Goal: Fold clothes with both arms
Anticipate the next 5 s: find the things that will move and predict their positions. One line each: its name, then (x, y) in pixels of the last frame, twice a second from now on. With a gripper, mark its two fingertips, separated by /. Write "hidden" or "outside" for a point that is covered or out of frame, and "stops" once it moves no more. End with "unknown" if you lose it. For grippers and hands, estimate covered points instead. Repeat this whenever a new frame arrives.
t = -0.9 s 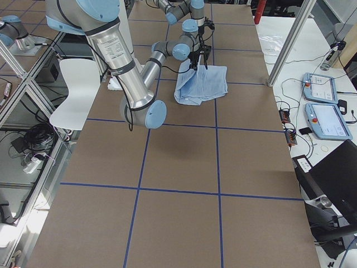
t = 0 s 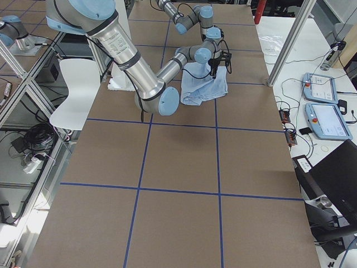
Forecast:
robot's left gripper: (208, 59)/(208, 59) (213, 61)/(213, 61) (213, 60)/(215, 62) (217, 50)/(221, 55) (215, 30)/(216, 35) (210, 7)/(207, 13) outside/(205, 4) outside outside outside outside
robot's right gripper: (214, 78)/(214, 78) (216, 81)/(216, 81) (218, 80)/(217, 84) (226, 79)/(225, 89) (235, 102)/(237, 113) (232, 141)/(240, 156) (221, 159)/(228, 175) (214, 167)/(220, 185) (210, 173)/(214, 192) (206, 176)/(208, 196) (200, 174)/(200, 194)

